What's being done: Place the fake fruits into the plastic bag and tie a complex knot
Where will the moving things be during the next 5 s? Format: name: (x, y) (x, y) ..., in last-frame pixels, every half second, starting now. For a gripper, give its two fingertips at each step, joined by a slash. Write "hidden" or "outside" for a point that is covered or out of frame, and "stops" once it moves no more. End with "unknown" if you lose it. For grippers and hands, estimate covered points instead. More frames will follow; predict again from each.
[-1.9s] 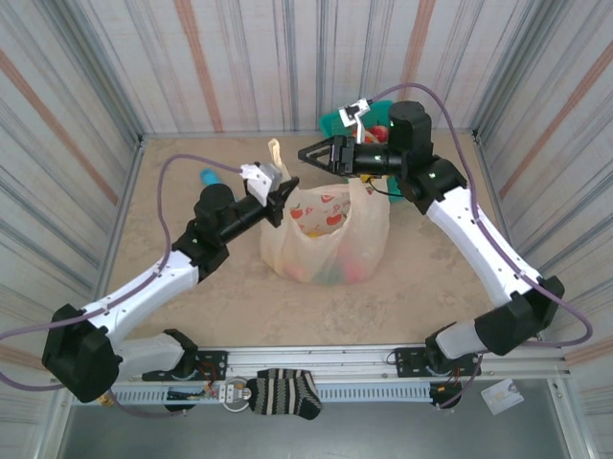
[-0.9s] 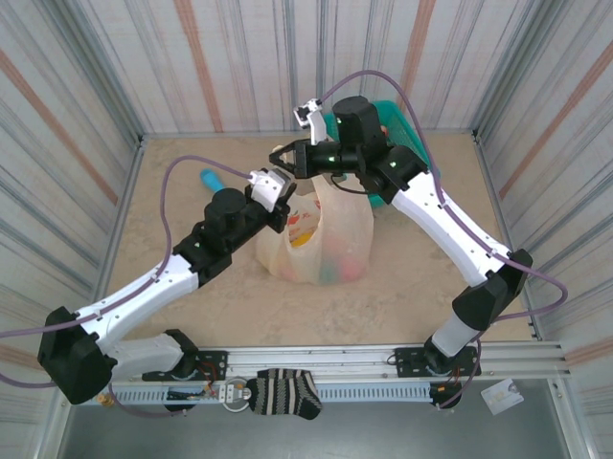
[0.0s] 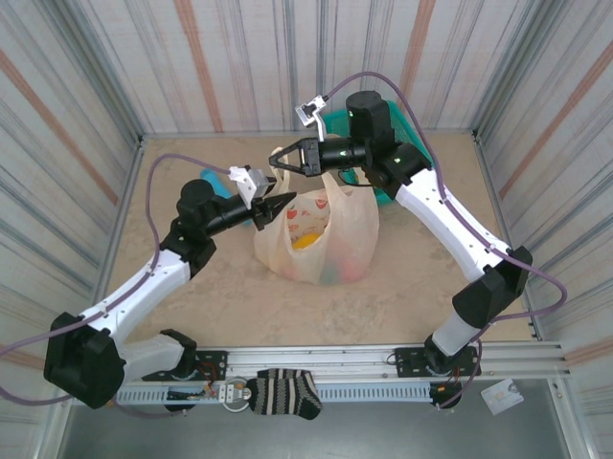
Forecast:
translucent plastic bag with fruits: (318, 232) (315, 233) (308, 236) (307, 237) (306, 238) (306, 239) (309, 236) (312, 231) (312, 234) (309, 235) (307, 239)
robot's left gripper: (286, 180)/(294, 194) (293, 188)/(293, 188) (274, 187)/(274, 187) (274, 185)/(274, 186) (274, 186)/(274, 186) (279, 183)/(279, 183) (281, 186)/(281, 186) (306, 184)/(307, 184) (314, 186)/(315, 186) (294, 194)/(294, 194) (284, 197)/(284, 197)
robot's right gripper: (271, 162)/(271, 162) (276, 162)/(284, 161) (317, 173)/(345, 151) (311, 187)/(325, 171) (305, 200)/(319, 178) (308, 216)/(319, 196) (327, 185)/(331, 182) (332, 177)/(335, 176) (310, 204)/(324, 190) (308, 210)/(325, 191) (294, 212)/(307, 193)

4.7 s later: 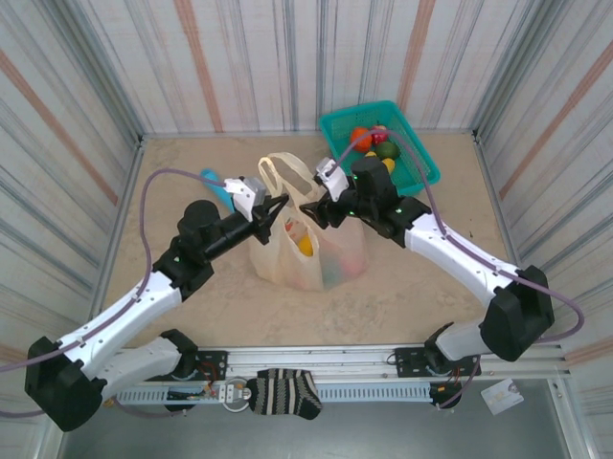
robot's left gripper: (287, 197)/(287, 197) (281, 197)/(281, 197) (285, 184)/(285, 184) (301, 179)/(301, 179) (302, 181)/(302, 181) (296, 190)/(297, 190) (305, 199)/(311, 210) (301, 192)/(308, 208) (306, 198)/(310, 211) (309, 208)/(309, 209) (310, 210)/(310, 211)
robot's right gripper: (301, 208)/(319, 187) (309, 200)/(309, 200) (317, 202)/(317, 202) (294, 214)/(301, 199) (297, 193)/(300, 188) (310, 192)/(310, 192) (308, 192)/(308, 192) (303, 213)/(303, 213) (300, 217)/(300, 217) (301, 219)/(304, 206) (306, 191)/(313, 170)

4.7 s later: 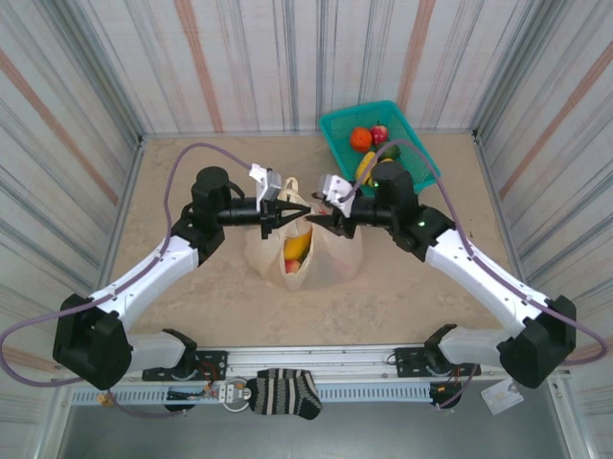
robot's left gripper: (309, 210)/(309, 210) (310, 211)/(310, 212) (310, 212)/(310, 212) (307, 209)/(307, 209) (306, 209)/(306, 210) (305, 206)/(305, 206) (307, 206)/(307, 206) (305, 206)/(305, 206) (301, 204)/(301, 204) (297, 201)/(297, 201) (296, 199)/(300, 206)
robot's right gripper: (307, 217)/(313, 197) (298, 183)/(304, 165) (292, 184)/(292, 181) (302, 178)/(302, 178) (315, 167)/(315, 167) (331, 184)/(331, 184) (339, 188)/(339, 188) (322, 236)/(322, 236) (299, 218)/(299, 218) (309, 210)/(309, 210) (309, 211)/(309, 211)

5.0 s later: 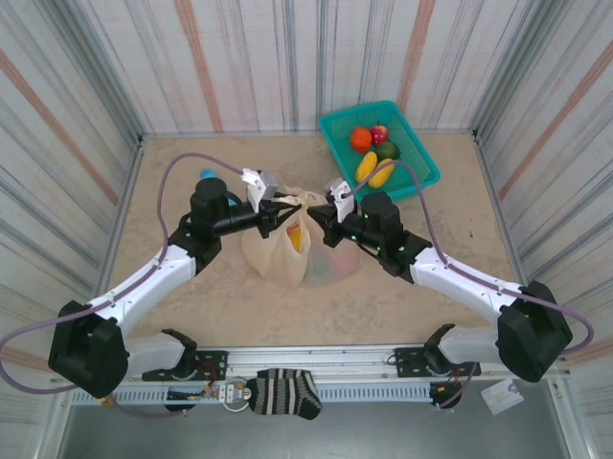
robot's left gripper: (296, 199)/(300, 205) (296, 196)/(302, 207) (298, 200)/(298, 201) (298, 199)/(298, 200) (300, 206)/(300, 206) (301, 208)/(301, 208) (301, 208)/(301, 209) (301, 207)/(301, 208) (300, 204)/(302, 210) (294, 199)/(298, 215) (272, 156)/(280, 164)
robot's right gripper: (309, 211)/(309, 211) (304, 216)/(304, 216) (298, 221)/(298, 221) (320, 201)/(332, 182) (302, 220)/(305, 198) (296, 220)/(296, 212) (295, 222)/(295, 218) (294, 222)/(294, 222) (298, 212)/(298, 212) (303, 197)/(303, 197) (302, 193)/(302, 193)

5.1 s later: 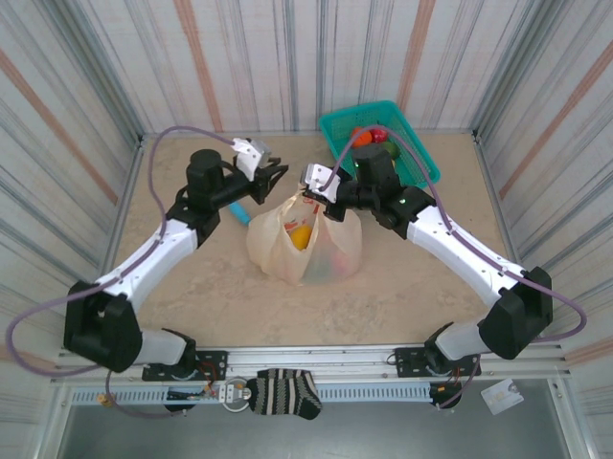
robot's left gripper: (280, 162)/(287, 168) (299, 187)/(303, 196) (301, 193)/(305, 204) (302, 197)/(305, 209) (302, 196)/(305, 207) (302, 197)/(304, 202) (303, 201)/(303, 201) stops
robot's right gripper: (302, 193)/(302, 193) (300, 194)/(300, 194) (299, 195)/(299, 195) (300, 194)/(300, 194) (300, 195)/(300, 195) (299, 197)/(299, 197) (299, 197)/(299, 195) (313, 204)/(318, 190) (298, 233)/(302, 219) (289, 227)/(293, 212) (285, 223)/(289, 209)

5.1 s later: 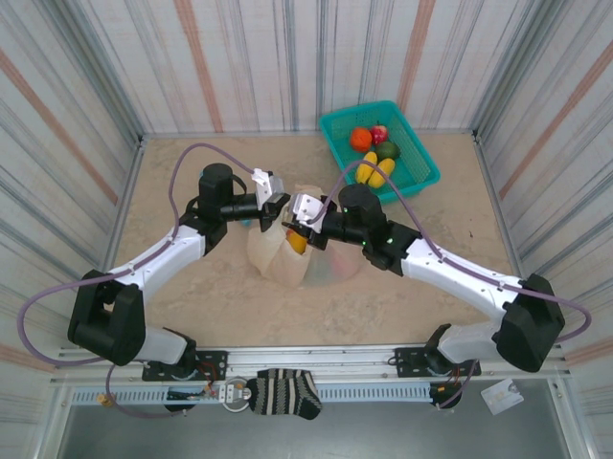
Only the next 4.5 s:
translucent plastic bag with fruits: (305, 240) (305, 240) (305, 240) (304, 239) (304, 239) (304, 238) (307, 239) (292, 240) (283, 241) (283, 241)
robot's left gripper: (303, 203)/(303, 203) (303, 202)/(303, 203) (301, 200)/(301, 200) (298, 197)/(298, 198) (289, 188)/(289, 189) (283, 181)/(284, 182) (249, 188)/(250, 188) (210, 194)/(210, 194) (213, 196)/(213, 196) (215, 196)/(215, 196)
robot's right gripper: (283, 223)/(287, 210) (282, 217)/(282, 217) (301, 224)/(301, 224) (307, 232)/(307, 232) (314, 232)/(314, 232) (342, 221)/(342, 221) (370, 224)/(370, 224) (420, 232)/(420, 232) (381, 228)/(392, 231) (330, 205)/(347, 214)

